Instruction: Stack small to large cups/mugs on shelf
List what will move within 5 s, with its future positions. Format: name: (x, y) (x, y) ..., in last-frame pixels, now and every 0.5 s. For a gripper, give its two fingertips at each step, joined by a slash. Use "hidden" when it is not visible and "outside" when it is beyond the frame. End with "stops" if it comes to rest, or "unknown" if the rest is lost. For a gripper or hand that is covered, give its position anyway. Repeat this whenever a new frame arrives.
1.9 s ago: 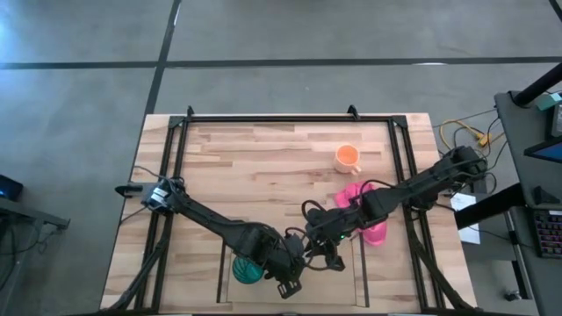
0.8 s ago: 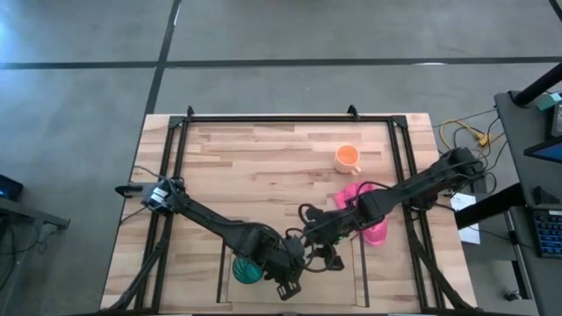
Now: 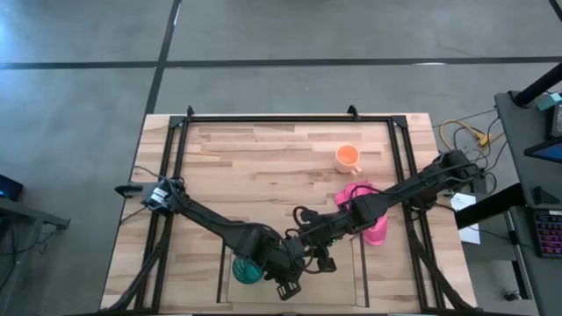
robot's right gripper: (299, 255)/(298, 250) (299, 254)/(298, 250) (299, 253)/(298, 249) (300, 253)/(298, 249) (300, 256)/(299, 252) (301, 258)/(298, 251) (301, 258)/(299, 252) (308, 259)/(306, 252) (315, 255)/(313, 250) (331, 246)/(330, 242) (333, 244)/(332, 241)

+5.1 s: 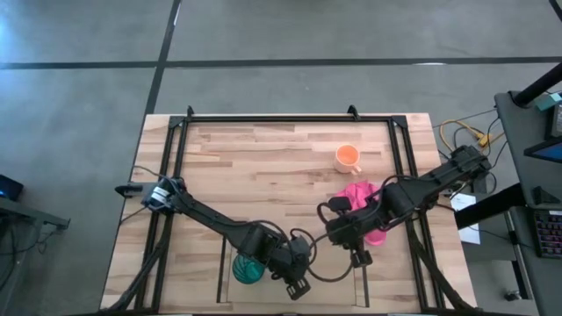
robot's left gripper: (301, 275)/(301, 275) (304, 275)/(304, 275) (311, 257)/(311, 257) (310, 255)/(310, 255) (306, 252)/(306, 252) (305, 244)/(305, 244) (306, 239)/(306, 239) stops
robot's right gripper: (333, 244)/(332, 240) (337, 231)/(336, 228) (352, 194)/(352, 191) (352, 156)/(353, 153) (343, 153)/(345, 151) (353, 157)/(354, 155) (352, 153)/(353, 151) (352, 148)/(353, 146) (341, 145)/(342, 143) (334, 151)/(337, 145) (330, 149)/(334, 143)

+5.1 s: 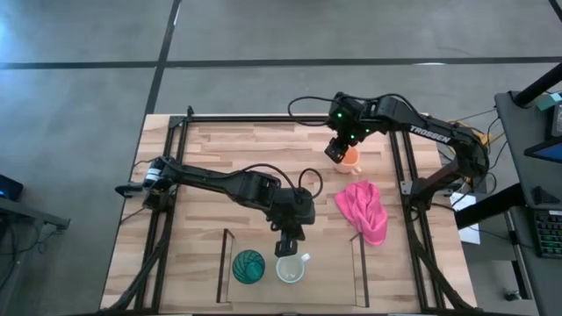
orange mug: (348, 160) (348, 160) (348, 160) (348, 160) (348, 160) (348, 160) (347, 160) hidden hidden (337, 215) (334, 241)
robot's left gripper: (304, 239)/(304, 239) (304, 239)/(304, 239) (304, 239)/(304, 239) (303, 239)/(303, 239) (303, 239)/(303, 239) (303, 239)/(303, 239) (302, 239)/(302, 239) (302, 239)/(302, 239) (289, 234)/(289, 234) (288, 224)/(288, 224) (288, 224)/(288, 224)
robot's right gripper: (330, 148)/(334, 142) (336, 154)/(343, 150) (334, 160)/(340, 157) (335, 160)/(341, 156) (337, 161)/(341, 159) (337, 160)/(338, 160) (336, 167)/(336, 167) (337, 177)/(337, 177) (342, 202)/(342, 202) (345, 228)/(345, 228) (343, 252)/(343, 252)

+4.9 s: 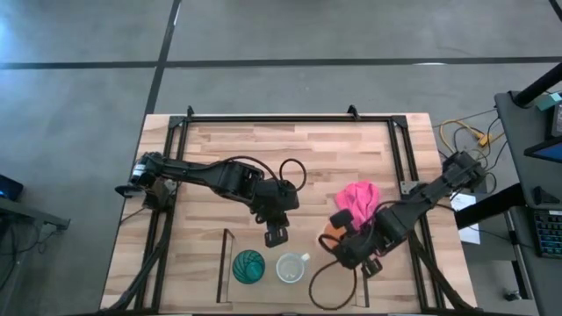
orange mug: (335, 239) (333, 248) (330, 257) (329, 263) (330, 264) (332, 266) (331, 270) (333, 271) hidden hidden hidden
robot's right gripper: (342, 248)/(342, 248) (339, 261)/(339, 261) (339, 271)/(339, 271) (340, 273)/(340, 273) (340, 273)/(340, 273) (342, 276)/(342, 276) (342, 279)/(340, 275) (339, 282)/(338, 278) (331, 283)/(330, 281) (329, 279)/(329, 279) (329, 273)/(329, 273)

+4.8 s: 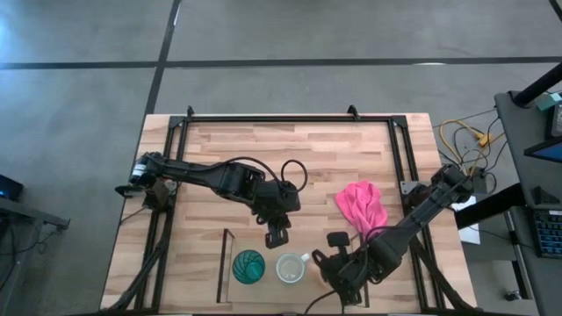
robot's left gripper: (290, 225)/(290, 225) (290, 225)/(290, 225) (286, 222)/(286, 222) (284, 219)/(284, 219) stops
robot's right gripper: (328, 272)/(328, 272) (321, 283)/(321, 283) (309, 271)/(309, 271) (310, 273)/(310, 273) (314, 267)/(314, 267) (313, 259)/(313, 259) (315, 262)/(315, 262) (314, 265)/(314, 265) (313, 267)/(313, 267) (316, 257)/(316, 257) (322, 251)/(322, 251)

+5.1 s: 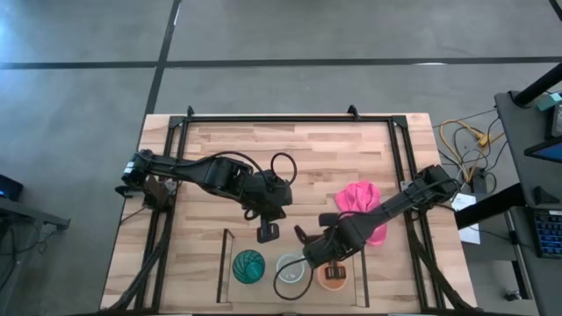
robot's left gripper: (285, 215)/(285, 215) (285, 215)/(285, 215) (286, 215)/(286, 215) (289, 215)/(289, 215) (279, 208)/(279, 208) (260, 203)/(260, 203) (249, 193)/(249, 193) (233, 191)/(233, 191) (246, 202)/(246, 202) (237, 189)/(237, 189) (225, 178)/(225, 178)
robot's right gripper: (324, 250)/(324, 250) (335, 252)/(335, 252) (338, 256)/(338, 256) (337, 237)/(337, 237) (328, 227)/(328, 227) (336, 213)/(336, 213) (328, 204)/(328, 204) (342, 183)/(342, 183) (344, 194)/(344, 194) (355, 185)/(355, 185) (363, 182)/(363, 182)

